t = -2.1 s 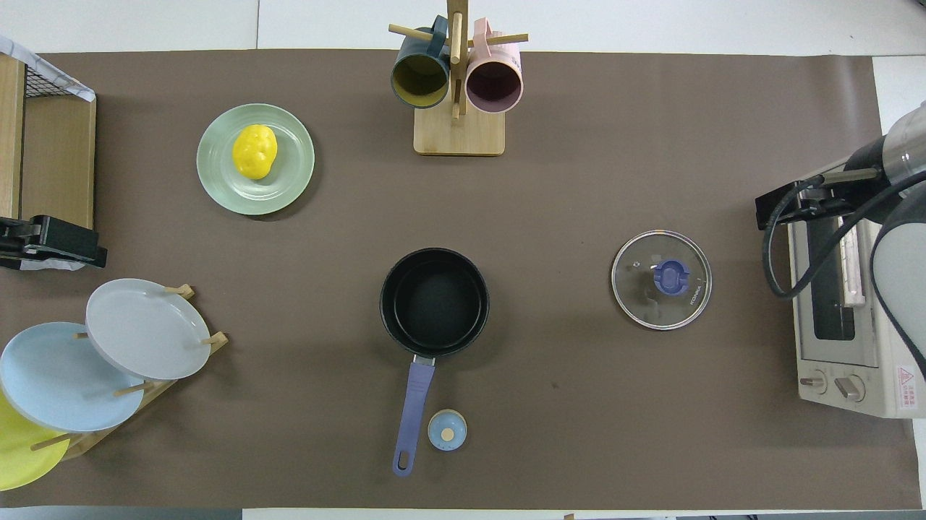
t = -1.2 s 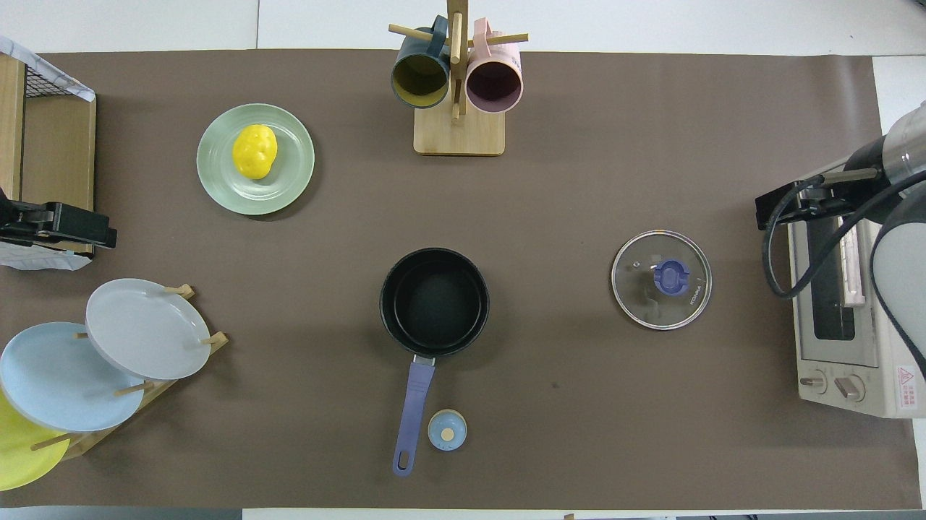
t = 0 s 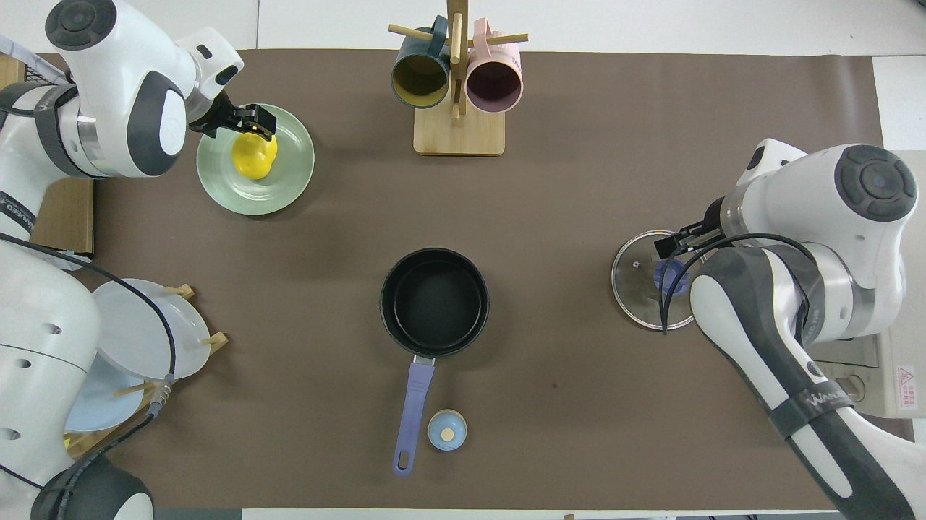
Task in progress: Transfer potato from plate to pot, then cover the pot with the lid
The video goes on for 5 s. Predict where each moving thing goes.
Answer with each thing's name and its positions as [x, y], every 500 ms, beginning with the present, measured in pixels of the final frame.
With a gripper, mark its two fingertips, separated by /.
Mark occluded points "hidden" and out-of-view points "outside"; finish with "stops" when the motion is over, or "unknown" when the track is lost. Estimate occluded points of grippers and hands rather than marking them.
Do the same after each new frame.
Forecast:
yellow potato: [255, 150] [255, 150] [255, 150] [224, 147] [271, 190] [343, 248] [414, 306] hidden hidden [431, 312] [431, 312]
glass lid with blue knob: [661, 280] [661, 280] [661, 280] [661, 280] [661, 280] [661, 280] [661, 280] [646, 272] [644, 268] [638, 268] [599, 275]
robot's left gripper: [266, 133]/[215, 131] [272, 140]/[222, 136] [277, 147]/[236, 143] [259, 133]/[219, 133] [296, 184]/[250, 190] [411, 259]/[371, 265] [439, 296]/[401, 300] [453, 304]/[417, 308] [453, 301]/[414, 305] [428, 262]/[371, 271] [246, 195]/[177, 208]
robot's right gripper: [715, 225]/[663, 245] [678, 243]/[633, 269] [686, 255]/[642, 280] [685, 259]/[641, 282] [684, 261]/[644, 282] [678, 265]/[648, 281] [679, 262]/[649, 278] [664, 255]/[632, 270] [662, 251]/[630, 267] [654, 252]/[620, 267] [566, 276]/[525, 284]

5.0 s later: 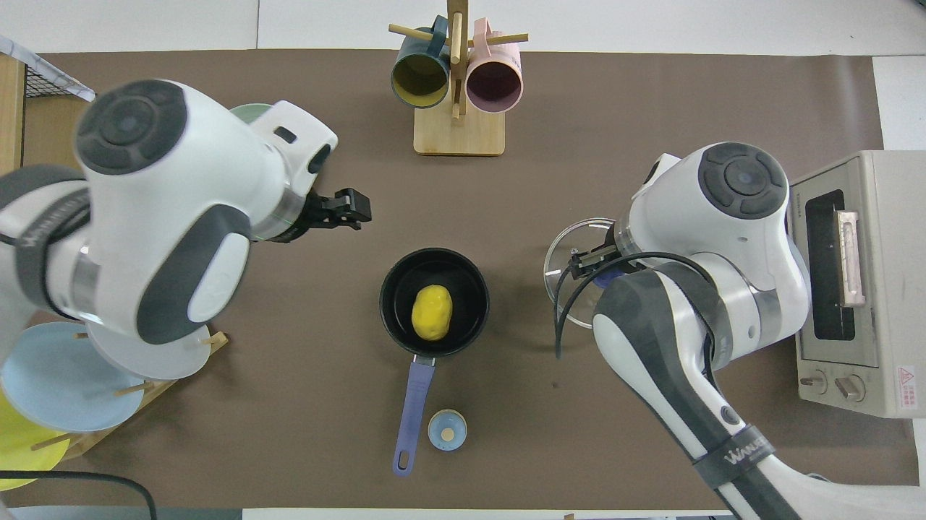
glass lid with blue knob: [600, 274] [471, 322] [442, 329] [440, 322] [436, 310] [434, 305] stops
robot's left gripper: [248, 195]/[178, 208] [105, 214]/[32, 216] [108, 232]/[34, 230] [84, 229]/[4, 226] [84, 231]/[5, 230] [84, 230]/[4, 231] [95, 227]/[15, 232] [99, 227]/[19, 232] [98, 227]/[19, 232] [105, 227]/[26, 231] [107, 227]/[28, 231]
robot's right gripper: [567, 276]/[526, 283] [482, 314]/[439, 315] [460, 322]/[419, 325] [459, 314]/[418, 318] [456, 302]/[416, 306] [452, 296]/[412, 300] [449, 293]/[410, 298] [450, 290]/[411, 294] [450, 290]/[410, 295] [452, 287]/[405, 294] [468, 272]/[408, 279]

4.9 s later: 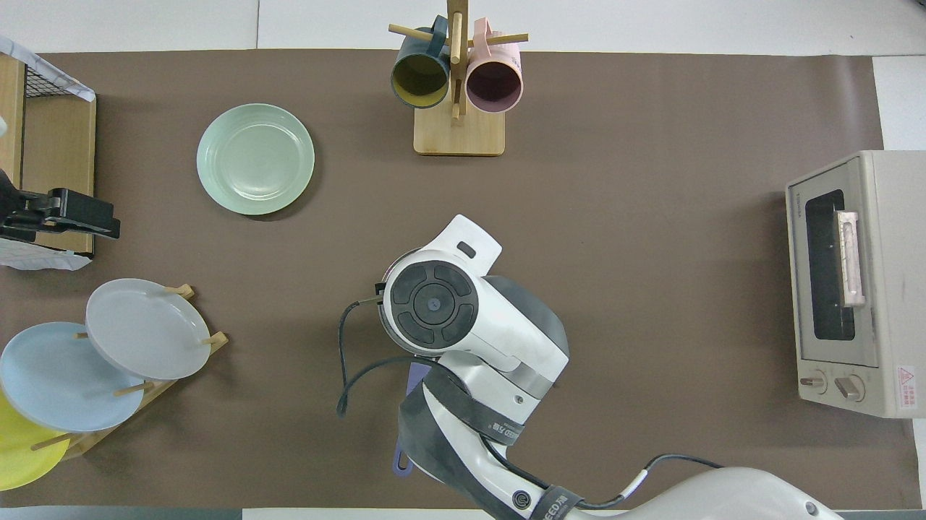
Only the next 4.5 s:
robot's right gripper: [460, 280]/[402, 287] [541, 235]/[470, 243] [744, 208]/[665, 226] [826, 222]/[747, 237] [857, 223]/[777, 232] [855, 229]/[777, 237] [859, 238]/[780, 246] [870, 226]/[791, 233] [879, 227]/[800, 232] [883, 227]/[804, 231]

